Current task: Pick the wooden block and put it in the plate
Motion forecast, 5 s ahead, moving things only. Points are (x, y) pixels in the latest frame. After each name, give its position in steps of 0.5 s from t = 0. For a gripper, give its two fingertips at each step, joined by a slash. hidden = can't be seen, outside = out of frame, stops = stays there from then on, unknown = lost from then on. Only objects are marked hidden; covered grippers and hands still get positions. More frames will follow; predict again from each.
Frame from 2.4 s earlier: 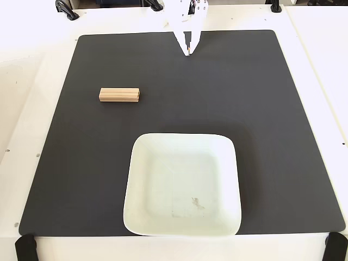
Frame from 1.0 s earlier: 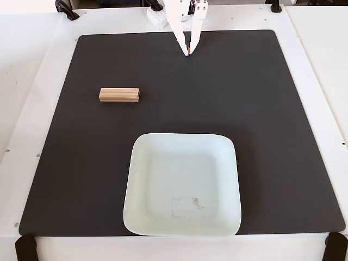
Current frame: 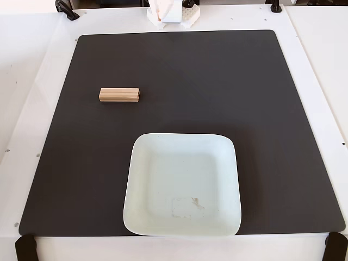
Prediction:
wooden block: (119, 95) (119, 95) (119, 95) (119, 95) (119, 95) (119, 95) (119, 96) (130, 64) (158, 19) (186, 46) (194, 137)
white robot gripper: (162, 18)/(159, 21) (142, 59)/(142, 48) (126, 90)/(128, 72) (118, 103)/(121, 86) (117, 105)/(120, 88) (117, 106)/(120, 90) (117, 106)/(119, 94) (131, 72)/(128, 62) (166, 23)/(154, 17) (178, 52)/(196, 49) (182, 141)/(207, 140)

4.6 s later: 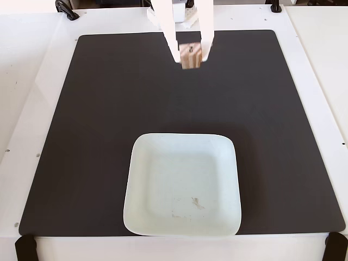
wooden block: (190, 55) (195, 157) (187, 161) (189, 175) (190, 179) stops
white robot gripper: (178, 62)/(204, 60) (183, 160)/(207, 159) (176, 164)/(200, 164) (177, 164)/(220, 160) (178, 164)/(209, 164) (185, 112)/(201, 111) (190, 69)/(194, 67) (191, 64)/(194, 62) (191, 58)/(194, 56) (191, 55)/(194, 53) (191, 55)/(194, 53)

